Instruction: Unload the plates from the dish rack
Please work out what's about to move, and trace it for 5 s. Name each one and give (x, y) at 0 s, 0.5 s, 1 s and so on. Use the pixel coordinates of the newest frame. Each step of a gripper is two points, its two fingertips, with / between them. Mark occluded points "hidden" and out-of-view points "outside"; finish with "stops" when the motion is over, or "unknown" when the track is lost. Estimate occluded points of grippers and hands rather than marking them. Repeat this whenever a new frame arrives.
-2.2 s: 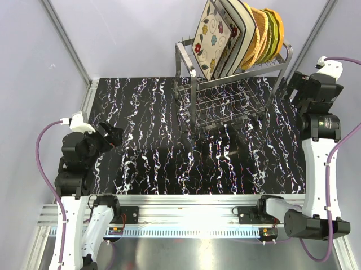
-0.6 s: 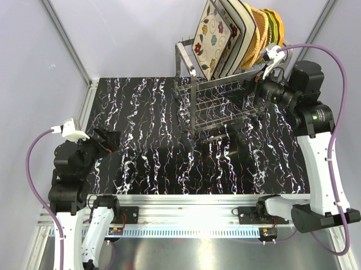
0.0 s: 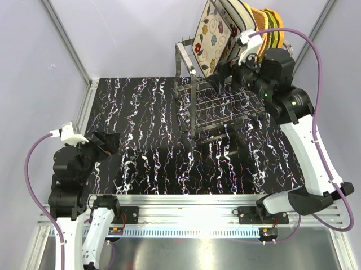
square cream floral plate: (212, 38) (212, 38) (212, 38) (211, 38) (209, 37) (206, 36) (205, 35) (205, 34) (204, 31) (210, 22) (214, 13)
robot's left gripper: (101, 140)/(119, 133) (101, 142)/(119, 135) (102, 143)/(120, 136) (102, 144)/(120, 137) (102, 144)/(120, 137) (102, 144)/(120, 137) (103, 143)/(121, 136) (103, 142)/(121, 134) (104, 141)/(121, 134) (105, 139)/(122, 132) (108, 135)/(125, 129)
robot's right gripper: (207, 78)/(227, 68) (205, 57)/(228, 56) (206, 49)/(226, 52) (210, 50)/(223, 51) (213, 49)/(220, 49) (216, 47)/(217, 47) (215, 45)/(215, 45) (215, 44)/(215, 44) (215, 40)/(216, 40) (221, 28)/(221, 28) (225, 19)/(226, 18)

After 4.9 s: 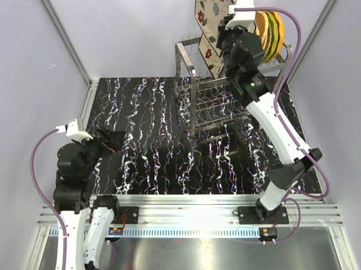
square cream floral plate: (214, 13) (210, 16) (199, 26) (189, 39) (181, 55) (175, 71) (161, 93) (152, 105) (151, 108) (153, 110) (154, 113)
robot's left gripper: (107, 136)/(124, 130) (115, 127)/(129, 123) (120, 118)/(130, 115) (123, 116)/(132, 113) (127, 118)/(136, 115) (128, 119)/(133, 115) (132, 118)/(136, 117) (133, 117)/(136, 118) (136, 120)/(136, 120) (137, 122)/(137, 123) (137, 124)/(137, 124)
robot's right gripper: (224, 20)/(225, 20) (220, 24)/(221, 24) (211, 34)/(212, 34) (202, 45)/(203, 45) (192, 61)/(193, 61) (190, 74)/(191, 74) (178, 93)/(178, 93) (171, 103)/(172, 103) (170, 106)/(171, 106) (167, 105)/(175, 102) (174, 113)/(185, 99)

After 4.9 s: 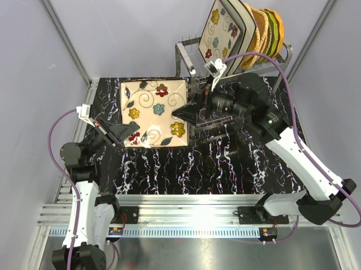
square cream floral plate: (155, 113) (151, 110) (142, 99) (136, 92) (133, 89) (133, 90) (134, 92) (133, 93) (132, 96) stops
robot's left gripper: (137, 124)/(137, 124) (135, 121)/(135, 121) (126, 110)/(126, 109) (119, 97)/(119, 97) (121, 97)/(121, 96) (121, 95)/(121, 94) (122, 98)/(122, 97) (122, 98)/(122, 97) (114, 105)/(122, 96) (103, 101)/(114, 90) (101, 110)/(113, 100)
robot's right gripper: (173, 112)/(184, 99) (196, 114)/(209, 94) (215, 106)/(234, 95) (223, 110)/(243, 105) (225, 109)/(244, 107) (222, 109)/(241, 108) (220, 110)/(238, 109) (219, 109)/(237, 107) (219, 108)/(237, 106) (220, 104)/(238, 100) (222, 98)/(242, 91)

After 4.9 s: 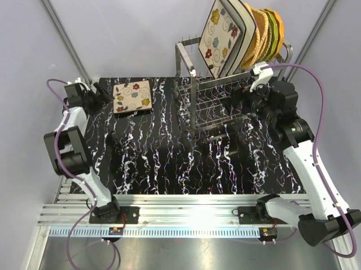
square cream floral plate: (220, 39) (220, 39) (220, 39) (220, 39) (220, 39) (220, 38) (219, 37) (218, 35) (219, 31) (219, 28) (218, 25)
robot's left gripper: (101, 108)/(113, 98) (106, 116)/(121, 108) (103, 126)/(120, 120) (102, 137)/(119, 130) (102, 139)/(119, 131) stops
robot's right gripper: (222, 99)/(241, 92) (220, 90)/(239, 80) (211, 68)/(228, 59) (211, 59)/(229, 54) (218, 58)/(236, 56) (215, 48)/(233, 48) (222, 48)/(228, 49) (226, 48)/(227, 48) (226, 46)/(226, 46) (228, 39)/(228, 39) (229, 36)/(229, 36)

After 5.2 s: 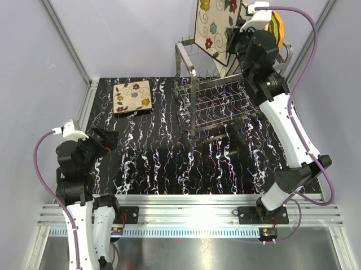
square cream floral plate: (217, 24) (217, 29) (220, 21) (213, 28) (199, 46) (184, 66) (174, 82) (168, 93) (167, 93) (159, 94) (145, 91)
robot's left gripper: (100, 140)/(117, 132) (102, 137)/(118, 129) (107, 132)/(121, 124) (115, 120)/(125, 114) (120, 113)/(127, 109) (136, 111)/(137, 107) (149, 111)/(149, 105) (152, 108)/(152, 103) (152, 104)/(152, 104) (147, 107)/(147, 107) (127, 102)/(127, 102)
robot's right gripper: (230, 29)/(231, 29) (231, 27)/(231, 27) (241, 13)/(241, 13) (240, 13)/(241, 13) (228, 24)/(228, 24) (202, 57)/(202, 57) (186, 76)/(186, 76) (183, 81)/(184, 81) (182, 78)/(185, 79) (180, 82)/(194, 76) (194, 85)/(210, 68)

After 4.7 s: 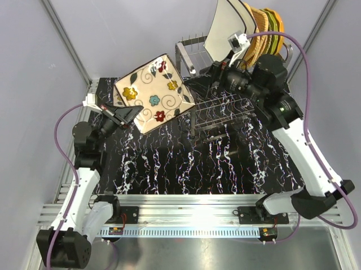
square cream floral plate: (155, 94) (140, 90) (129, 88) (126, 91) (125, 88) (125, 87) (126, 87) (127, 88) (129, 91) (131, 96) (133, 96)
robot's left gripper: (141, 106)/(141, 105) (124, 102)/(124, 102) (119, 100)/(119, 100) (120, 101)/(120, 101) (124, 99)/(124, 99) (123, 94)/(123, 94) (128, 94)/(128, 94) (127, 97)/(127, 97) (131, 100)/(130, 93) (133, 105)/(132, 90) (136, 110)/(134, 94)
robot's right gripper: (185, 81)/(199, 71) (197, 89)/(214, 71) (218, 93)/(239, 83) (227, 98)/(249, 93) (228, 98)/(249, 94) (227, 98)/(248, 95) (229, 97)/(250, 95) (230, 97)/(251, 94) (232, 96)/(253, 94) stops

